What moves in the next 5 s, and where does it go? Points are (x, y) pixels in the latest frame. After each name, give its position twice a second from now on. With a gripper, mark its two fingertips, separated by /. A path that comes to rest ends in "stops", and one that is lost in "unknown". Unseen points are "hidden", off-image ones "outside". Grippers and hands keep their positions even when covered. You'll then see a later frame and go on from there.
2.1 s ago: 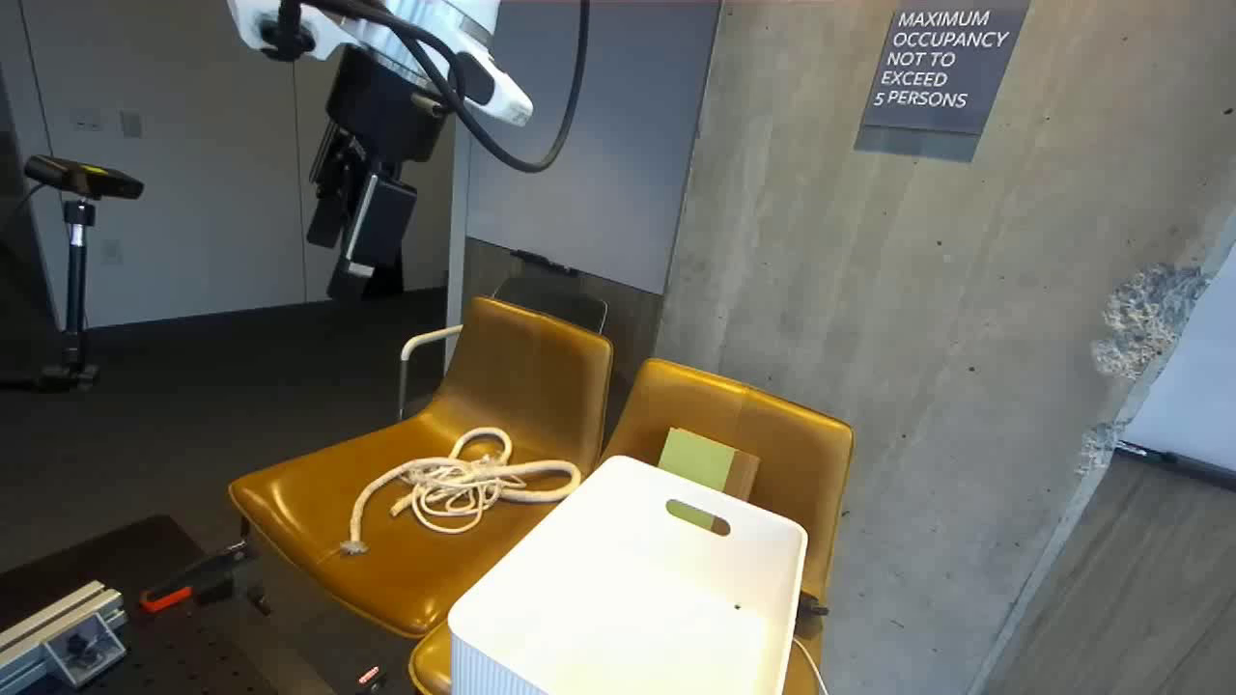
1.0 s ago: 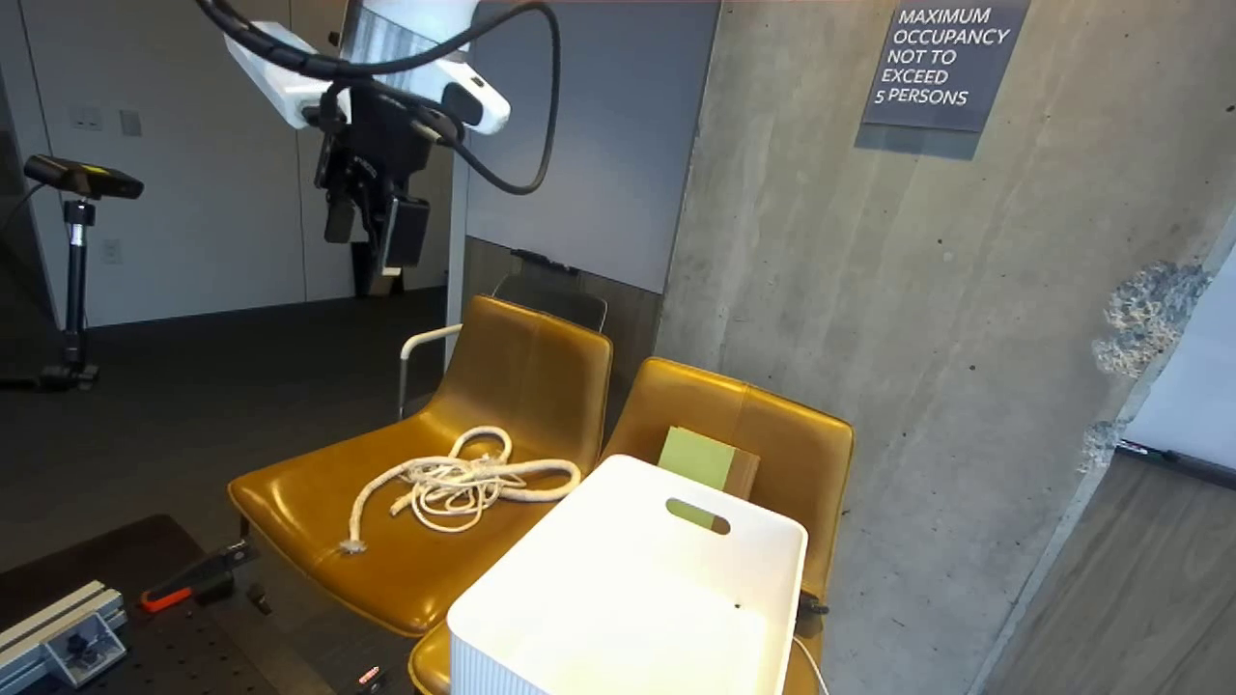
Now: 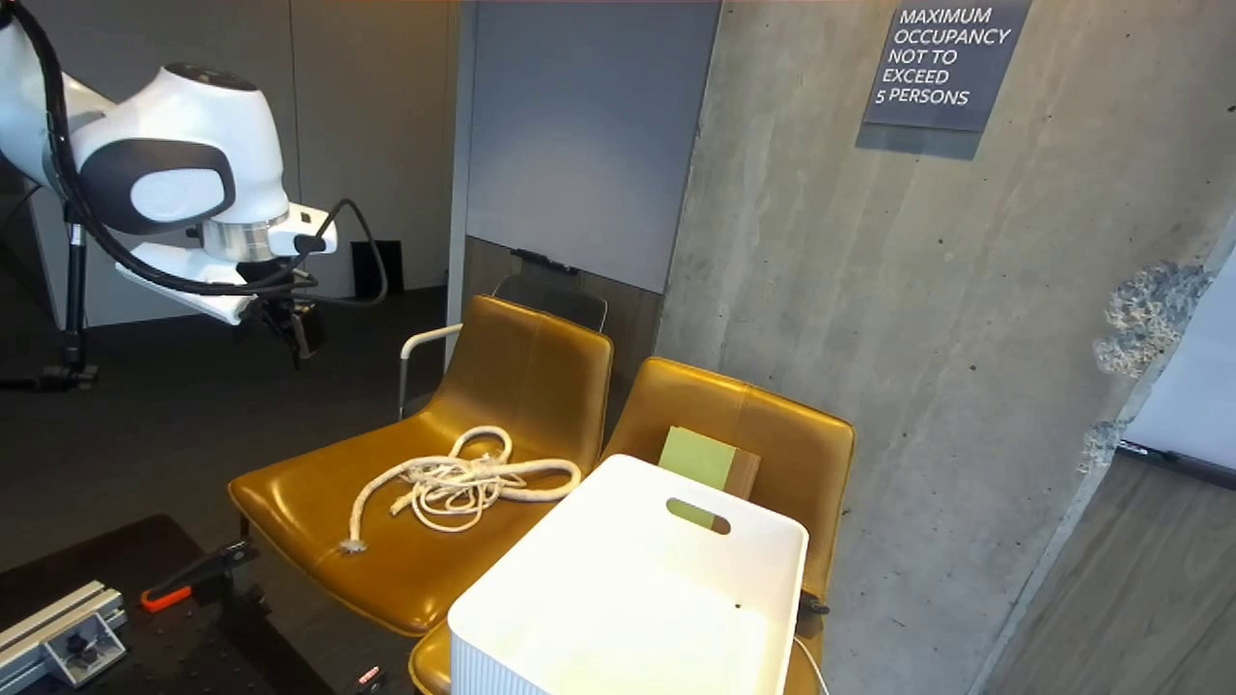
thick white rope: (419, 485) (419, 485) (419, 485) (419, 485) (419, 486) (407, 457) (416, 397) (462, 307) (519, 189) (609, 134) (742, 234)
gripper: (305, 364)/(250, 342) (354, 418)/(302, 406) (383, 471)/(335, 460) (388, 486)/(353, 477) (388, 491)/(380, 488) (356, 471)/(349, 469) (391, 356)/(384, 354) (452, 227)/(445, 224) (516, 86)/(509, 83) (609, 12)/(601, 10) (747, 107)/(737, 106)

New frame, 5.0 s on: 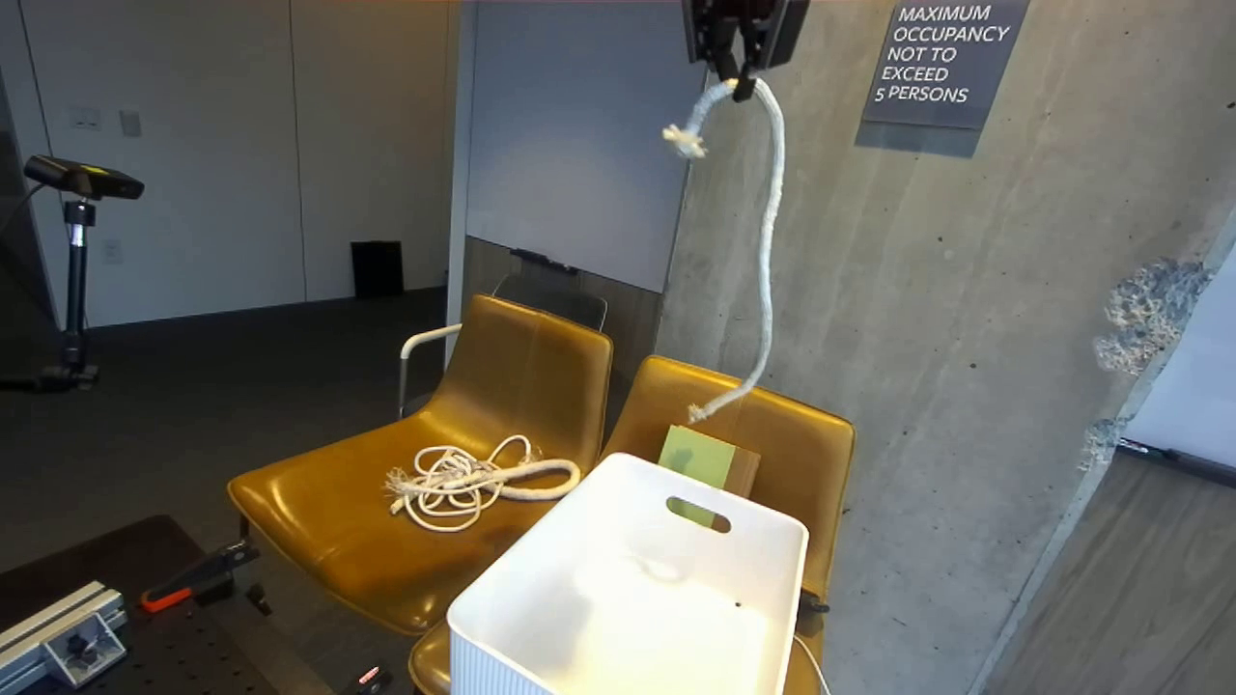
thick white rope: (742, 234) (731, 292) (720, 351) (690, 386) (688, 404) (694, 474) (676, 578) (659, 618) stops
gripper: (747, 107)/(737, 106) (841, 184)/(827, 181) (804, 227)/(789, 223) (684, 269)/(672, 264) (695, 289)/(685, 284) (704, 365)/(694, 360) (729, 390)/(691, 373) (637, 355)/(581, 330) (499, 344)/(449, 322) (427, 367)/(382, 347) (422, 414)/(383, 395)

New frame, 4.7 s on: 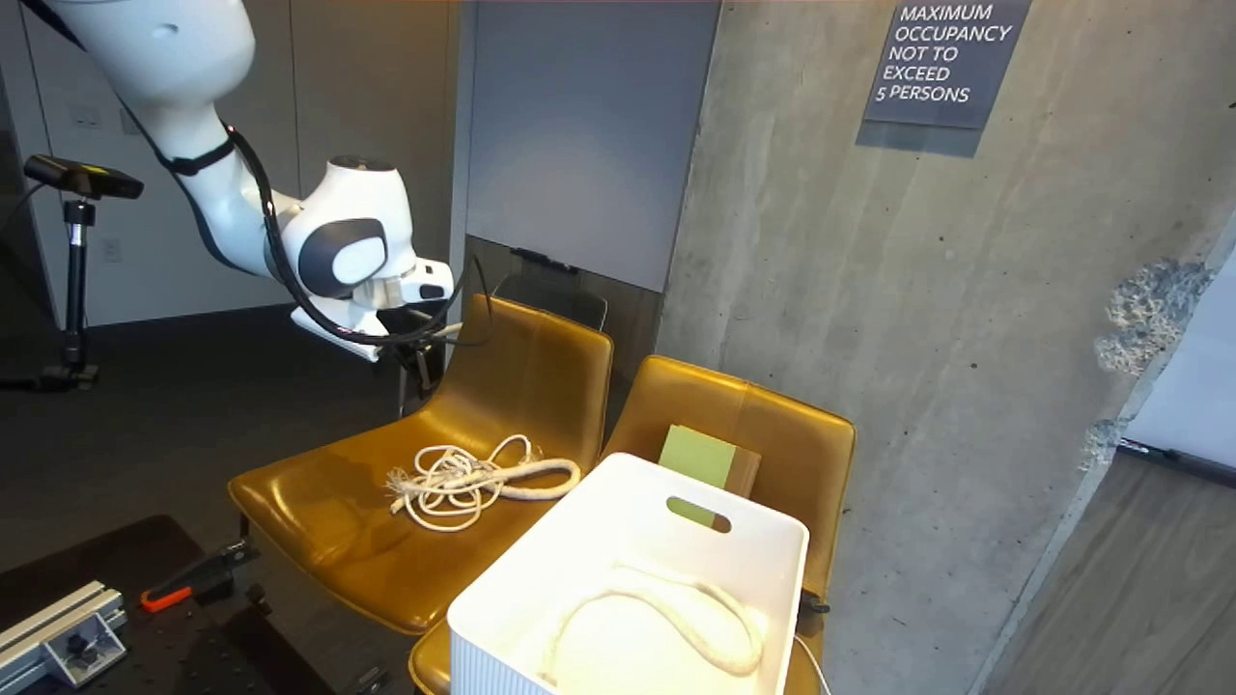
thin knotted white rope: (446, 488) (446, 488) (446, 488) (446, 488) (446, 488) (449, 482) (454, 471) (459, 460) (483, 426) (539, 358) (593, 274)
gripper: (426, 394)/(385, 374) (414, 419)/(377, 399) (432, 441)/(398, 421) (435, 453)/(405, 434) (438, 456)/(410, 438) (427, 459)/(414, 451) (431, 448)/(430, 447) (465, 382)/(464, 382) (526, 292)/(525, 292) (600, 164)/(598, 163) outside

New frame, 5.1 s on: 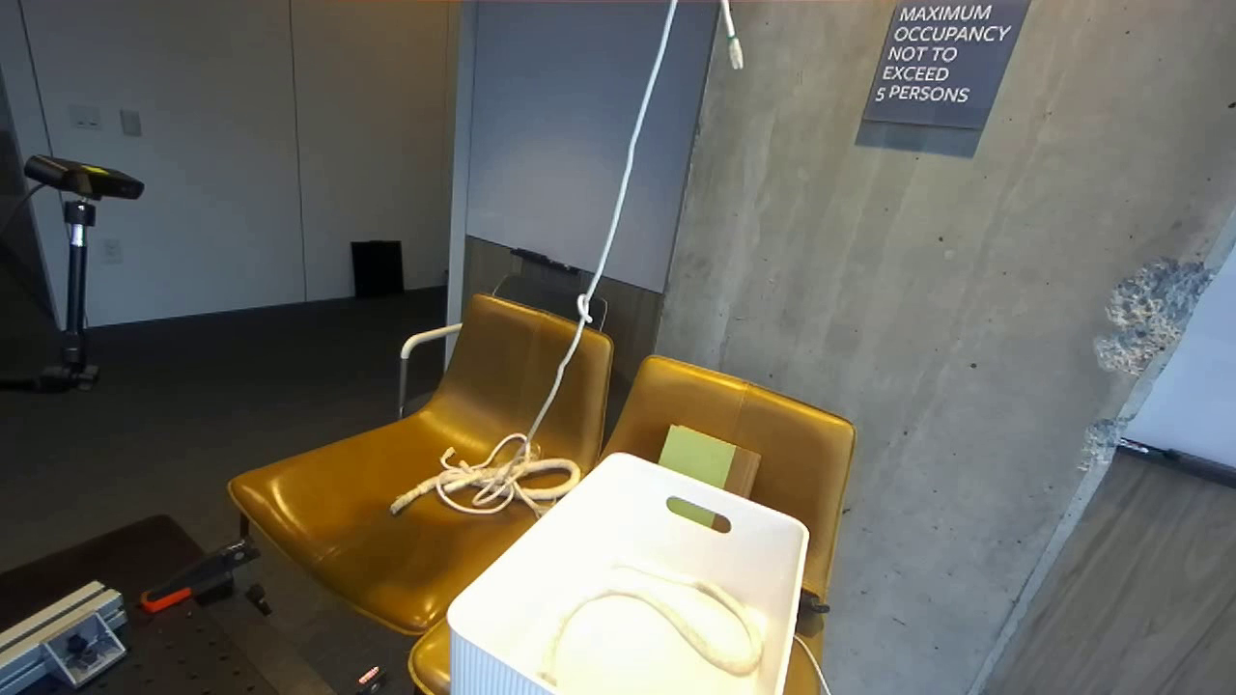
thin knotted white rope: (601, 263) (624, 227) (659, 277) (715, 339) (722, 385) (729, 431) (725, 483) (690, 551) (654, 619) (645, 637) (645, 637)
gripper: outside outside outside (789, 133)/(786, 133) (870, 209)/(867, 209) (873, 265)/(869, 265) (780, 350)/(776, 349) (735, 424)/(712, 417) (721, 410)/(656, 401) (624, 367)/(550, 378) (559, 344)/(498, 372)

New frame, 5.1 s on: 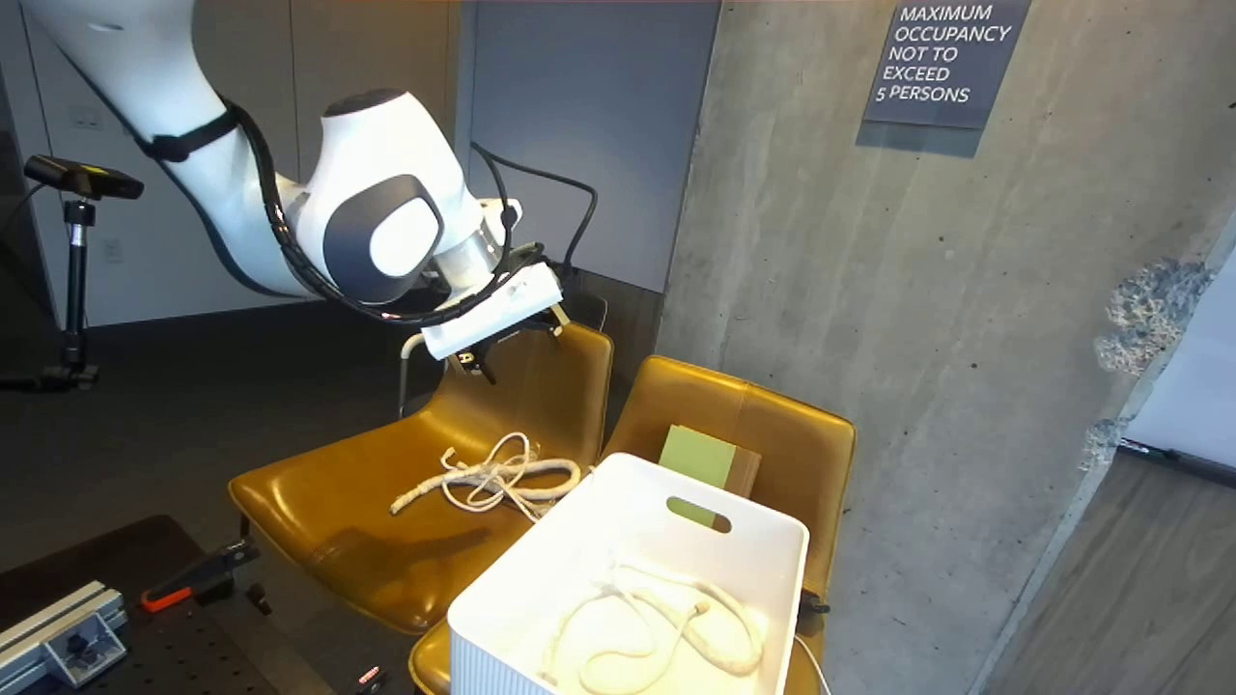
thick white rope: (659, 618) (659, 618) (659, 618) (659, 618) (659, 618) (659, 618) (659, 620) (659, 635) (659, 649) stops
thin knotted white rope: (645, 637) (645, 637) (645, 637) (645, 637) (645, 637) (645, 637) (645, 640) (649, 651) (655, 662) stops
gripper: (555, 347)/(497, 377) (621, 374)/(573, 412) (595, 392)/(553, 435) (587, 410)/(546, 456) (584, 421)/(548, 468) (591, 425)/(558, 473) (605, 423)/(575, 473) (610, 441)/(576, 496) (598, 458)/(562, 512) (584, 462)/(559, 499) (578, 475)/(566, 490)

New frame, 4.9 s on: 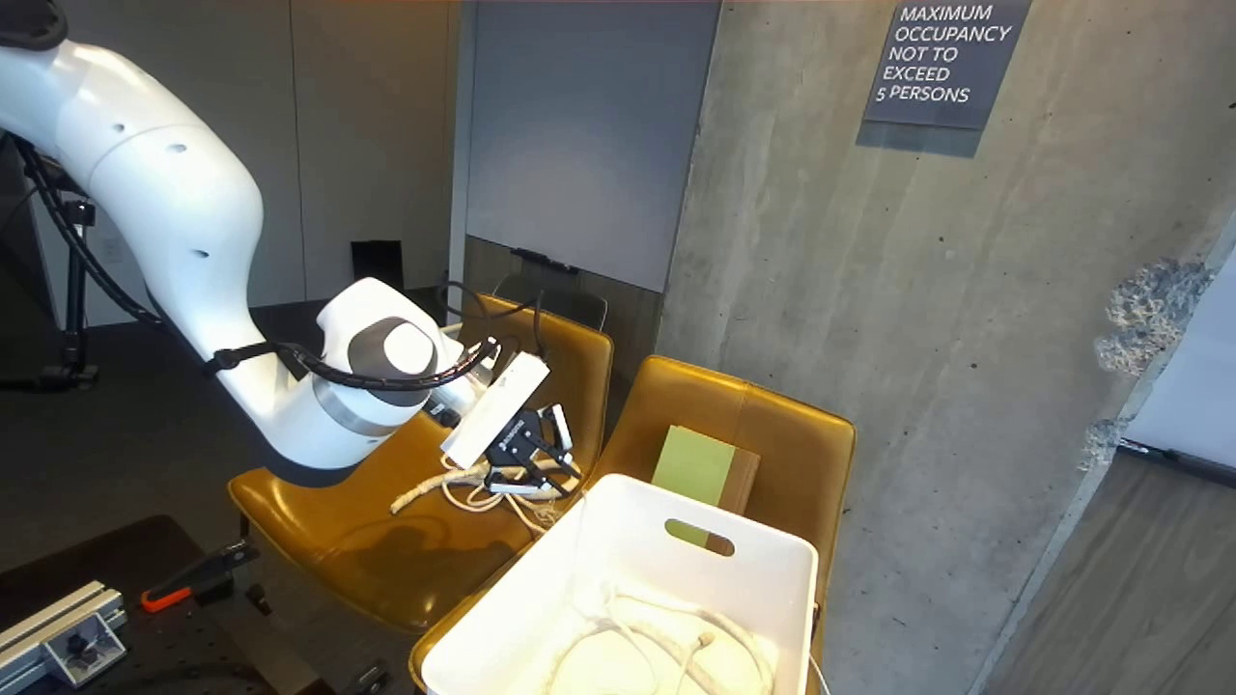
gripper: (576, 474)/(565, 488) (584, 469)/(556, 504) (576, 472)/(552, 501) (565, 483)/(559, 491) (564, 488)/(564, 489) (571, 468)/(553, 490) (564, 437)/(526, 483) (565, 431)/(530, 474) (589, 465)/(552, 513) (587, 480)/(572, 500) (580, 483)/(580, 483)

